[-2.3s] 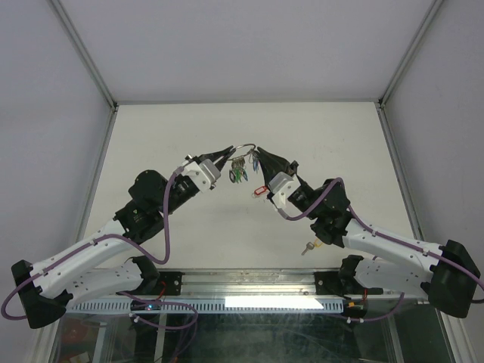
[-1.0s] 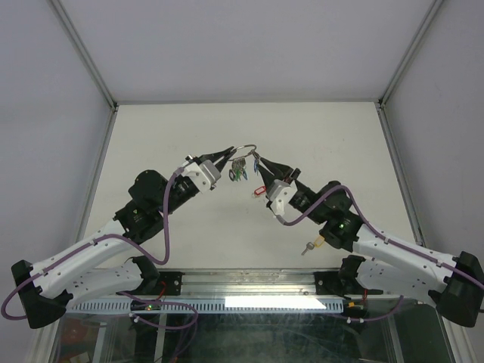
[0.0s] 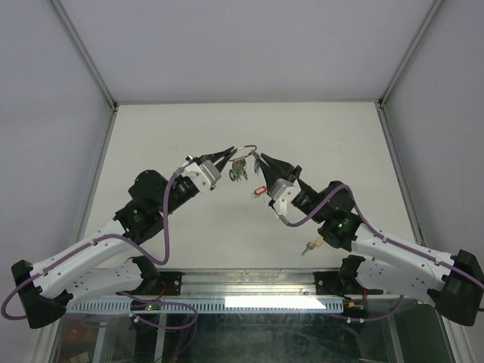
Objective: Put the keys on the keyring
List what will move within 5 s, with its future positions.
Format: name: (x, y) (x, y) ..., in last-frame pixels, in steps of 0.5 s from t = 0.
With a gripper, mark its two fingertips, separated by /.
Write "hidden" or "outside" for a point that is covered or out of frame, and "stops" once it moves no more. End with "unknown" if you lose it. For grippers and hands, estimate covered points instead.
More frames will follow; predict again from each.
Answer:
robot's right gripper: (257, 158)/(260, 154) (257, 156)/(259, 153) (256, 156)/(258, 153) (256, 153)/(258, 151) (256, 151)/(257, 149) (256, 150)/(258, 148) (256, 149)/(258, 146) (256, 148)/(258, 146) (255, 149)/(258, 146) (254, 147)/(254, 147) (261, 146)/(261, 146)

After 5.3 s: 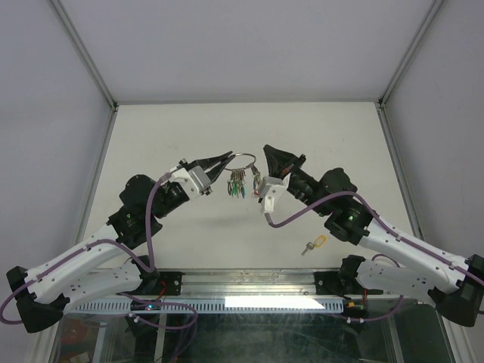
key with blue tag: (257, 178) (257, 176) (250, 174) (254, 175) (254, 173) (253, 172) stops
robot's right gripper: (264, 146)/(264, 146) (266, 160)/(272, 151) (256, 167)/(263, 158) (253, 166)/(257, 160) (254, 164)/(258, 158) (252, 160)/(256, 155) (251, 157)/(256, 151) (249, 151)/(252, 147) (248, 151)/(252, 146) (248, 156)/(252, 151) (250, 152)/(251, 151)

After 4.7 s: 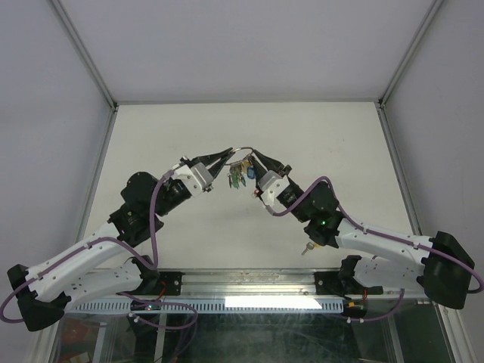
large metal keyring: (239, 156) (239, 155) (240, 157) (265, 174) (273, 174) (261, 180) (273, 187) (270, 191) (269, 192) stops
key with blue tag: (250, 170) (253, 169) (255, 186) (244, 202) (269, 199) (262, 213) (269, 207) (268, 208) hidden hidden hidden
robot's left gripper: (234, 150)/(235, 151) (234, 149)/(235, 150) (232, 150)/(235, 154) (236, 155)/(243, 167) (248, 164)/(254, 180) (241, 160)/(252, 179) (252, 173)/(262, 196) (267, 178)/(273, 197) (273, 182)/(275, 192) (276, 187)/(277, 193) (277, 191)/(277, 192)
robot's right gripper: (249, 154)/(252, 151) (251, 151)/(251, 151) (259, 152)/(259, 152) (269, 161)/(269, 161) (280, 165)/(280, 165) (277, 189)/(277, 189) (283, 190)/(283, 190) (281, 196)/(281, 196) (280, 199)/(280, 199) stops

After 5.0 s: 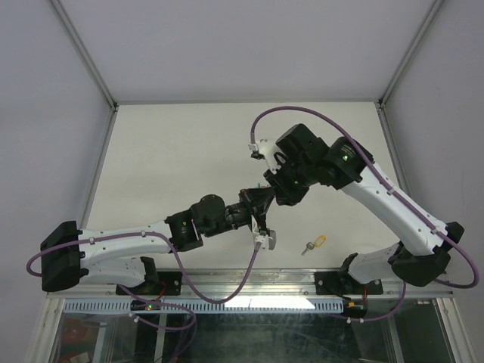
large metal keyring: (267, 195) (264, 187) (262, 179) (260, 177) (259, 177) (259, 177) (259, 177) (259, 178) (257, 175) (249, 168) (240, 161)
robot's left gripper: (277, 191)/(277, 192) (268, 177)/(268, 179) (265, 173)/(266, 174) (264, 170)/(265, 172) (264, 170)/(265, 172) (261, 165)/(264, 171) (261, 166)/(263, 171) (261, 168)/(263, 172) (259, 168)/(260, 169) (249, 158)/(250, 159) (239, 152)/(240, 153)
robot's right gripper: (279, 202)/(280, 200) (286, 183)/(298, 174) (283, 164)/(295, 160) (267, 166)/(275, 163) (262, 167)/(264, 166) (262, 166)/(262, 166) (262, 167)/(262, 167) (262, 168)/(262, 168) (264, 165)/(272, 162) (282, 158)/(301, 155) (284, 165)/(302, 166)

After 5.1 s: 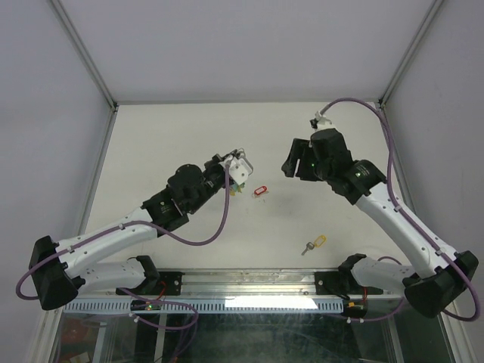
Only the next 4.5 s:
large metal keyring: (239, 160) (242, 162) (242, 162) (243, 164) (246, 164) (249, 164) (239, 159) stops
robot's left gripper: (239, 152)/(240, 153) (244, 156)/(245, 158) (245, 157)/(246, 158) (245, 155)/(246, 157) (244, 156)/(245, 157) (254, 155)/(255, 156) (244, 155)/(244, 156) stops
robot's right gripper: (283, 167)/(301, 169) (263, 144)/(273, 144) (247, 148)/(255, 148) (244, 150)/(253, 150) (244, 150)/(252, 150) (266, 148)/(266, 148) (258, 136)/(263, 136) (246, 144)/(251, 144) (244, 148)/(247, 148) (243, 150)/(243, 150)

